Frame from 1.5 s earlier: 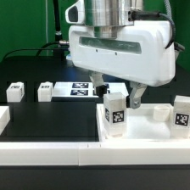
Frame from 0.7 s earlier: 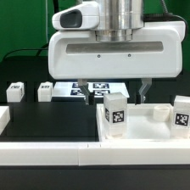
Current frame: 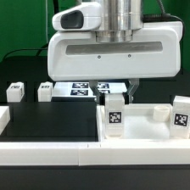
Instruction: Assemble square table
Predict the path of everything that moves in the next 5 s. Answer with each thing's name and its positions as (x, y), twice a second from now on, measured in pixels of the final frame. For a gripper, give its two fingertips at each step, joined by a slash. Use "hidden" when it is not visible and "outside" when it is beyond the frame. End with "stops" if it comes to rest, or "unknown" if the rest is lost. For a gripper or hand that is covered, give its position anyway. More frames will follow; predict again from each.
gripper: (105, 104)/(122, 104) (106, 104)/(123, 105) (112, 103)/(123, 108) (115, 103)/(125, 109) (106, 101)/(134, 111) (101, 104)/(140, 107) (98, 106)/(138, 105) (109, 106)/(126, 105) (109, 105)/(125, 107) (111, 104)/(123, 108) (114, 104)/(123, 109)

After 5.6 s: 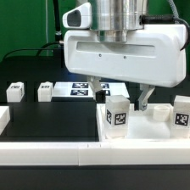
gripper: (103, 102)/(137, 109) (98, 103)/(139, 105) (101, 106)/(136, 104) (110, 105)/(127, 104) (108, 105)/(125, 106) (110, 103)/(124, 107) (107, 102)/(126, 109) (98, 101)/(135, 108) (97, 104)/(137, 105) (98, 107)/(131, 104) (107, 105)/(123, 105)

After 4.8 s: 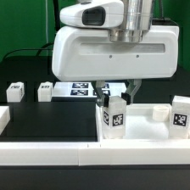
gripper: (106, 106)/(123, 104) (105, 105)/(123, 105) (107, 103)/(123, 107) (111, 103)/(122, 108) (106, 101)/(137, 110) (101, 104)/(140, 108) (97, 108)/(136, 107) (104, 108)/(125, 107) (106, 107)/(124, 107) (106, 105)/(123, 108) (103, 104)/(123, 108)

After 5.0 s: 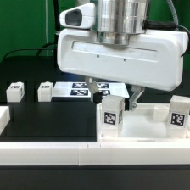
white square tabletop: (142, 125) (142, 125) (142, 125) (142, 125) (142, 125) (142, 125) (142, 125) (142, 125) (142, 125) (142, 125) (136, 123)
gripper: (103, 104)/(123, 108) (97, 82)/(130, 88) (107, 79)/(138, 85) (107, 76)/(135, 83) (106, 77)/(129, 84) (123, 81)/(132, 91) (131, 87)/(135, 98) (129, 101)/(134, 115) (126, 105)/(130, 117) (127, 110)/(128, 112) (117, 108)/(118, 110)

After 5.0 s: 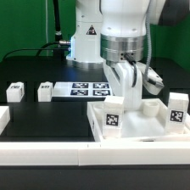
white table leg: (113, 117) (99, 116) (115, 113) (132, 110) (143, 105) (146, 98) (148, 91) (150, 87) hidden hidden hidden
white table leg: (177, 113) (158, 109) (153, 101) (149, 93) (147, 88) hidden hidden hidden hidden (99, 82) (98, 84)
white square tabletop: (136, 123) (117, 121) (115, 119) (113, 116) (112, 114) (113, 111) (114, 108) (116, 107) (121, 108) (126, 110) (130, 113)
gripper: (117, 108)/(118, 110) (96, 108)/(97, 109) (87, 108)/(89, 109) (76, 110)/(78, 111) (81, 112)/(84, 112) (80, 112)/(83, 112) (92, 114)/(94, 114) (101, 115)/(103, 115) (117, 118)/(118, 117) (134, 124)/(134, 122) (135, 125)/(134, 124)

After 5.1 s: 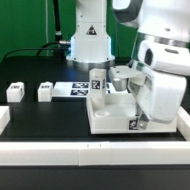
white table leg: (97, 84) (106, 88) (103, 92) (102, 94) stops
white square tabletop: (131, 113) (142, 118) (140, 122) (138, 125) stops
gripper: (137, 126)/(136, 125) (154, 133)/(153, 131) (158, 129)/(154, 123) (147, 112)/(141, 102) (125, 81)/(122, 76) (113, 81)/(122, 78) (85, 79)/(111, 80) (52, 80)/(88, 83) (45, 83)/(80, 86) (20, 86)/(52, 88) (18, 87)/(49, 89)

